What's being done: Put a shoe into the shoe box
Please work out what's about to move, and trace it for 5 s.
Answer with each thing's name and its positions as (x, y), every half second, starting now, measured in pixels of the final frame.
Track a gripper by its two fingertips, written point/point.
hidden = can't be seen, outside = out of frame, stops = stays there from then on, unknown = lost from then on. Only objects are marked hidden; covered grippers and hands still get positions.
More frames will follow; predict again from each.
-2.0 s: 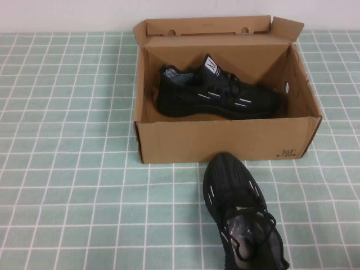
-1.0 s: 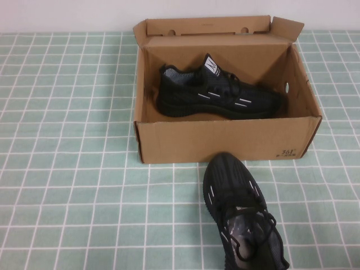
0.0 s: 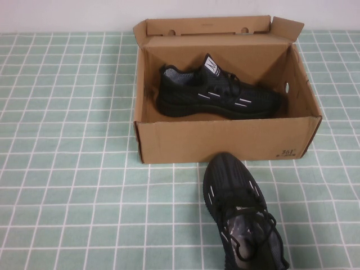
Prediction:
robot's right gripper: outside outside outside outside outside outside (300, 128)/(300, 128) (228, 222)/(228, 222) (220, 228)/(232, 225) (214, 252)/(238, 244) (218, 248)/(241, 239)

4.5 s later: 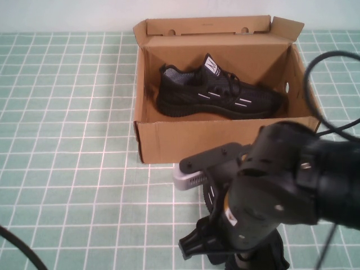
black sneaker: (245, 215) (245, 215) (245, 215) (246, 217) (286, 191) (291, 172) (296, 171) (299, 165) (291, 159) stops
robot's left gripper: outside outside outside outside (35, 185)/(36, 185) (150, 194)/(150, 194) (174, 183)/(174, 183) (171, 161)/(186, 132) (185, 159)/(201, 128) (217, 161)/(230, 133) (221, 149)/(224, 144)
robot's right gripper: (214, 252)/(238, 244) (218, 248)/(241, 239) (229, 242)/(231, 241) (234, 215)/(235, 214) (305, 156)/(305, 156) (325, 160)/(325, 159) (333, 160)/(333, 159) (336, 160)/(337, 160) (326, 152)/(327, 152) stops

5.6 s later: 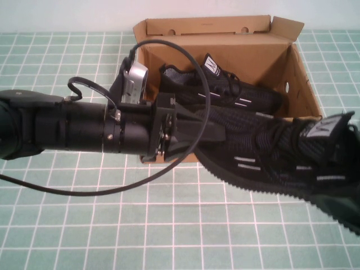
black sneaker: (294, 159) (294, 160) (295, 161) (295, 161) (294, 161) (293, 157) (298, 144) (306, 125) (314, 106) (309, 104) (269, 87)
robot's left gripper: (222, 139)/(225, 134) (219, 130)/(222, 126) (222, 132)/(225, 128) (222, 132)/(225, 129) (221, 131)/(224, 128) (221, 131)/(224, 128) (221, 126)/(224, 122) (202, 126)/(217, 104) (135, 85)/(139, 59) (128, 65)/(128, 65) (79, 79)/(79, 79)
robot's right gripper: (330, 163)/outside outside (310, 106)/(345, 148) (303, 102)/(338, 144) (283, 100)/(314, 141) (246, 110)/(280, 145) (265, 120)/(266, 120) (264, 118)/(264, 118) (339, 77)/(339, 77) (310, 76)/(311, 76) (256, 55)/(256, 55)

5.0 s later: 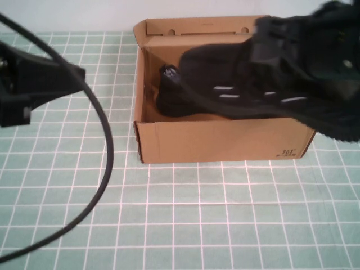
black sneaker: (269, 87) (242, 62) (233, 79) (225, 96) (222, 111) stops
robot's left gripper: (79, 79)/(79, 79) (45, 92)/(45, 93) (41, 104)/(41, 104) (41, 104)/(41, 104) (41, 104)/(41, 104) (35, 106)/(35, 106) outside outside outside stops
robot's right gripper: (256, 55)/(256, 55) (226, 39)/(226, 39) (211, 64)/(211, 64) (209, 82)/(212, 84) (225, 104)/(239, 108) (274, 52)/(286, 51) outside outside outside stops

